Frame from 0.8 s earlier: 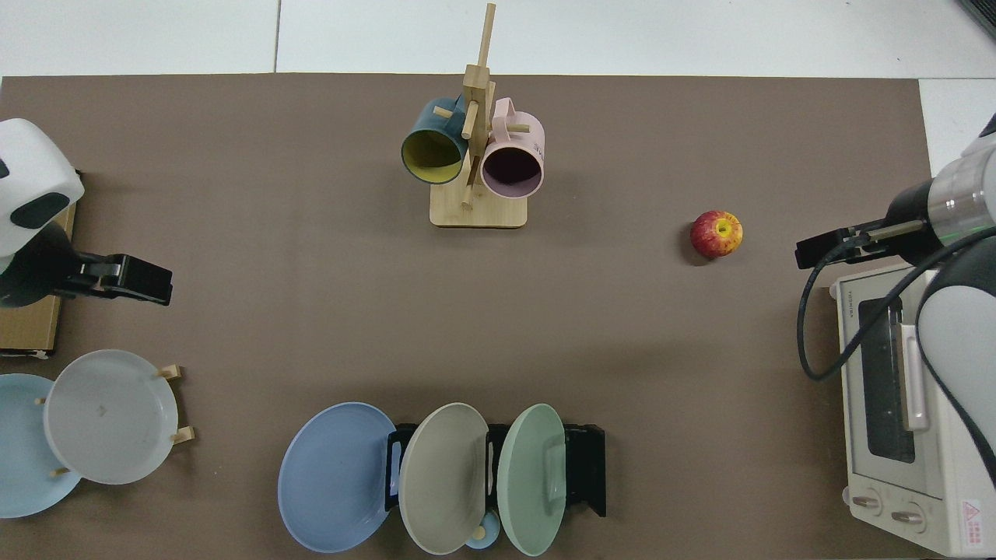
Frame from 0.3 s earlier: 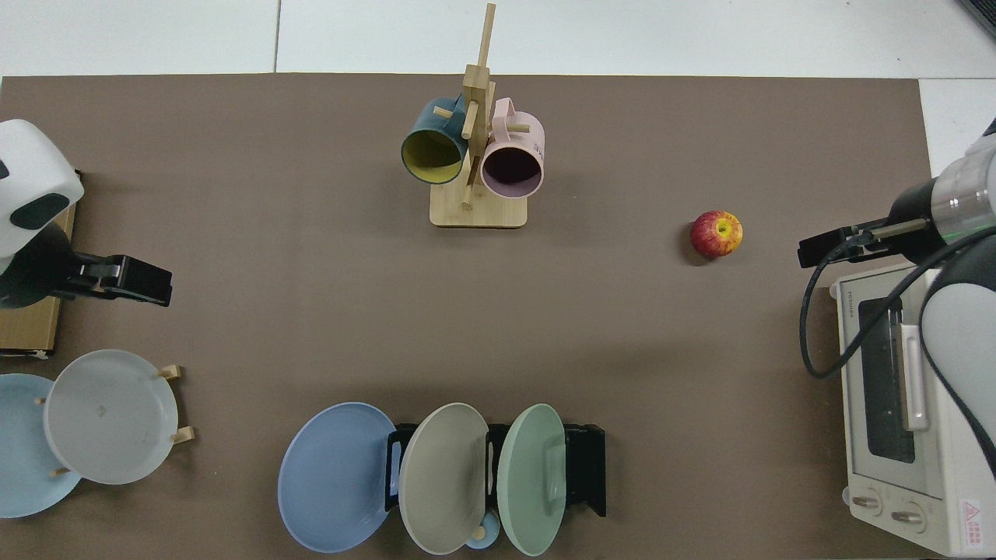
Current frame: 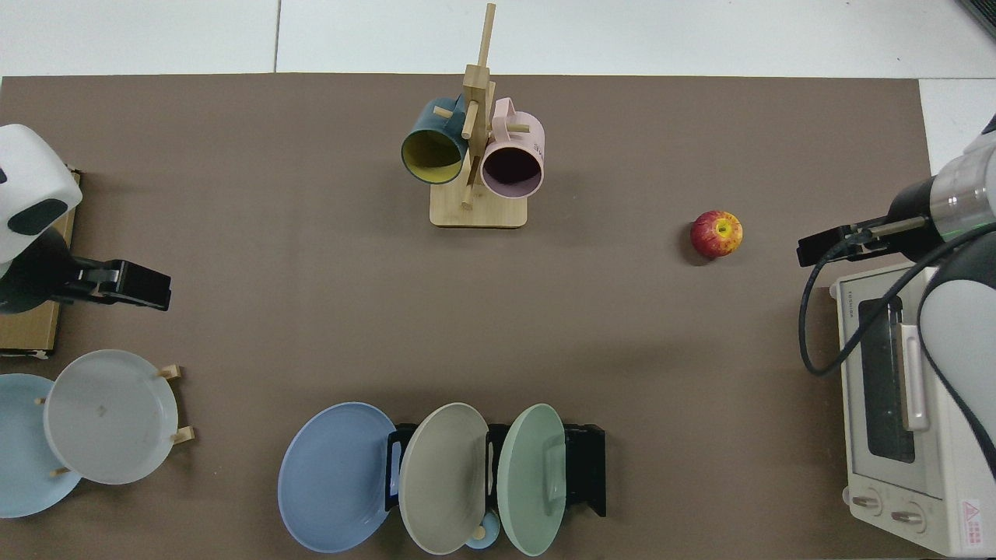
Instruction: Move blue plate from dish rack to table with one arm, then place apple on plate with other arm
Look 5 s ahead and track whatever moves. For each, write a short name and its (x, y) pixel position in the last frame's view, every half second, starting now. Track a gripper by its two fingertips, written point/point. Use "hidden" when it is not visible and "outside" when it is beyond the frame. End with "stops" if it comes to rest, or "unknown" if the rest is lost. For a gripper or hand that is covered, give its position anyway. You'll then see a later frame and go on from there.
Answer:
blue plate: (338, 476) (338, 476) (338, 476) (338, 476) (338, 476) (334, 474) (299, 436) (320, 358) (395, 320) (448, 306) (467, 308)
red apple: (716, 235) (716, 235) (716, 235) (716, 235) (716, 235) hidden hidden hidden (736, 232) (747, 242) (742, 249)
robot's left gripper: (161, 300)/(71, 295) (172, 336)/(83, 331) (264, 408)/(188, 401) (319, 455)/(254, 450) (327, 468)/(280, 466) (307, 473)/(293, 472) (249, 439)/(241, 439) (262, 356)/(256, 357) (347, 313)/(342, 313) (409, 303)/(404, 304) (429, 302)/(395, 307)
robot's right gripper: (881, 245)/(805, 258) (870, 219)/(795, 230) (823, 182)/(755, 193) (781, 174)/(718, 182) (748, 199)/(693, 207) (740, 219)/(687, 228) (741, 227)/(689, 234) (732, 232)/(691, 236) (744, 225)/(699, 230) (777, 233)/(726, 236) (762, 246)/(710, 245)

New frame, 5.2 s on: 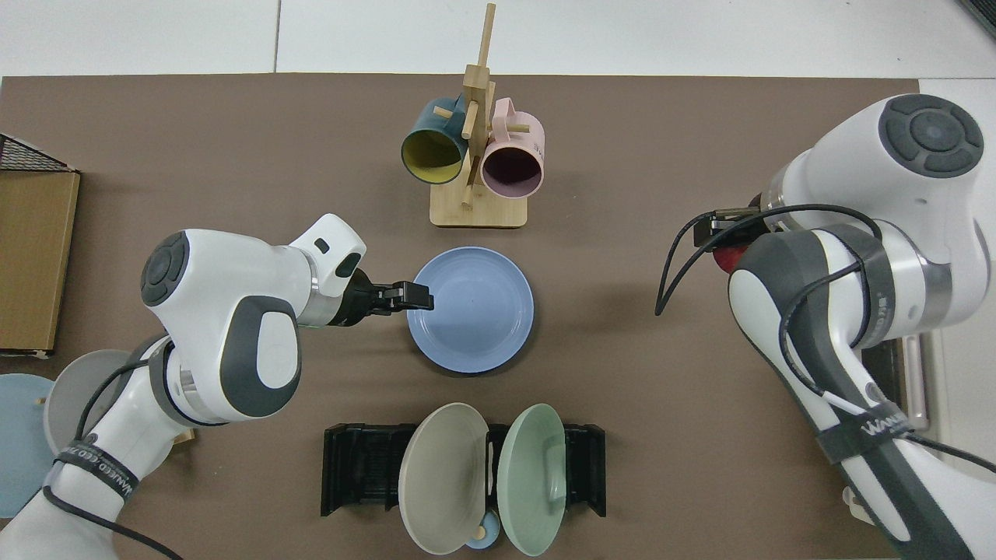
red apple: (738, 250) (694, 259) (601, 278) (502, 297) (481, 306) (468, 311) stops
robot's left gripper: (429, 302)/(390, 307) (329, 297)/(264, 293) (231, 303)/(146, 294) (198, 294)/(108, 286) (188, 296)/(97, 288) (177, 295)/(86, 289) (170, 294)/(78, 289) stops
robot's right gripper: (761, 247)/(709, 246) (720, 256)/(668, 252) (626, 278)/(578, 267) (530, 300)/(487, 283) (496, 307)/(456, 289) (493, 316)/(456, 297) (500, 310)/(451, 284) (553, 272)/(493, 245) (693, 224)/(627, 222) (836, 209)/(766, 218) (899, 233)/(819, 241)

